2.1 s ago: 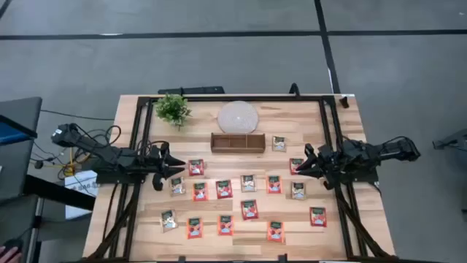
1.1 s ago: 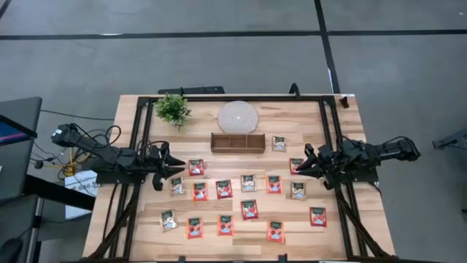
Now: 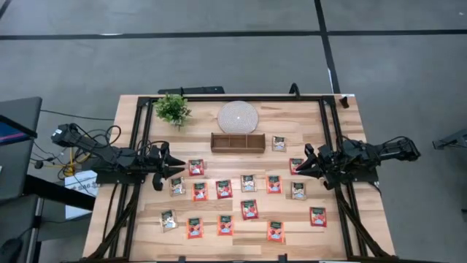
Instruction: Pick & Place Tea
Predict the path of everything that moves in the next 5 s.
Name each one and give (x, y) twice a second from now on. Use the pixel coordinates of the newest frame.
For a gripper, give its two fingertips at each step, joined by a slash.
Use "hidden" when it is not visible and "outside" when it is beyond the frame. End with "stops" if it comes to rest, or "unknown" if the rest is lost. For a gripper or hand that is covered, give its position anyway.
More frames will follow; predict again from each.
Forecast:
robot's right gripper: (297, 174)/(296, 171) (297, 174)/(296, 171) (296, 171)/(295, 168) (296, 171)/(295, 168) (298, 162)/(297, 160) (295, 150)/(295, 147) (291, 148)/(291, 146) (278, 151)/(277, 148) (273, 154)/(273, 151) (274, 152)/(274, 150) (279, 151)/(280, 149)

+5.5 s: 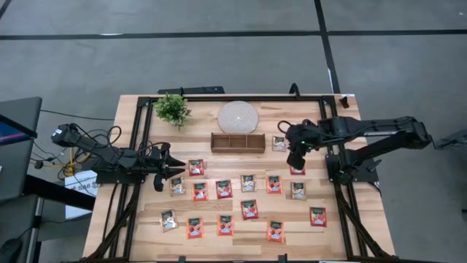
robot's right gripper: (288, 148)/(289, 146) (288, 147)/(290, 144) (289, 149)/(292, 142) (289, 147)/(292, 140) (289, 142)/(293, 135) (287, 144)/(292, 138) (281, 137)/(285, 132) (281, 141)/(285, 135) (280, 139)/(285, 133) (281, 141)/(284, 136) (283, 140)/(284, 139)

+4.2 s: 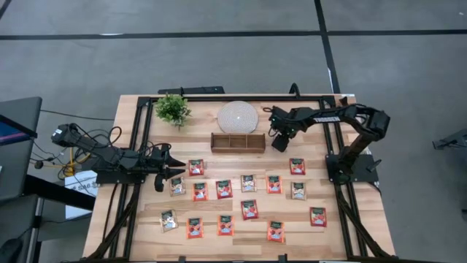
robot's right gripper: (281, 141)/(284, 135) (281, 141)/(284, 137) (284, 139)/(284, 139) (286, 132)/(286, 132) (274, 126)/(274, 126) (258, 130)/(258, 130) (256, 131)/(256, 131) (258, 134)/(258, 134) stops

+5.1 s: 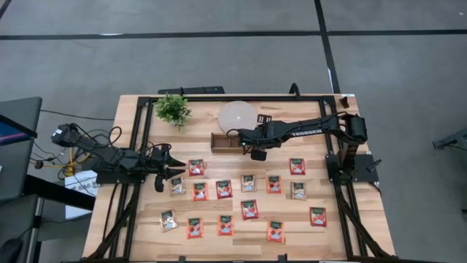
robot's right gripper: (257, 135)/(257, 135) (256, 136)/(256, 134) (264, 135)/(264, 131) (296, 167)/(297, 164) (298, 185)/(298, 181) (297, 185)/(299, 179) (299, 188)/(300, 182) (300, 187)/(300, 187) (295, 182)/(295, 182) (272, 143)/(272, 143) (262, 123)/(262, 123)

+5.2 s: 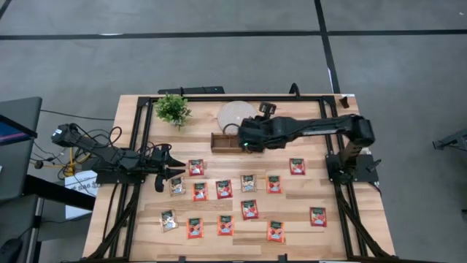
robot's right gripper: (256, 119)/(256, 119) (256, 125)/(256, 125) (256, 127)/(256, 127) (259, 131)/(260, 131) (258, 131)/(258, 131) (258, 132)/(258, 132) (258, 133)/(258, 133) (258, 133)/(258, 133) (257, 134)/(257, 132) (262, 134)/(262, 131) (262, 156)/(262, 152)

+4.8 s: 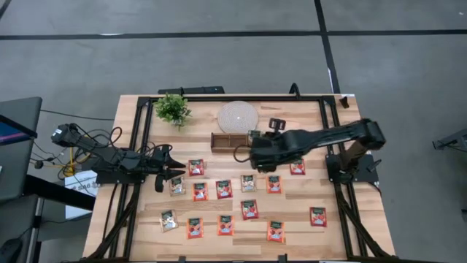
robot's right gripper: (264, 142)/(265, 138) (253, 168)/(253, 165) (251, 183)/(251, 180) (248, 179)/(248, 176) (250, 178)/(249, 175) (251, 176)/(251, 173) (250, 177)/(250, 174) (250, 179)/(250, 176) (250, 179)/(250, 178) (249, 175)/(249, 175) (252, 157)/(252, 157)

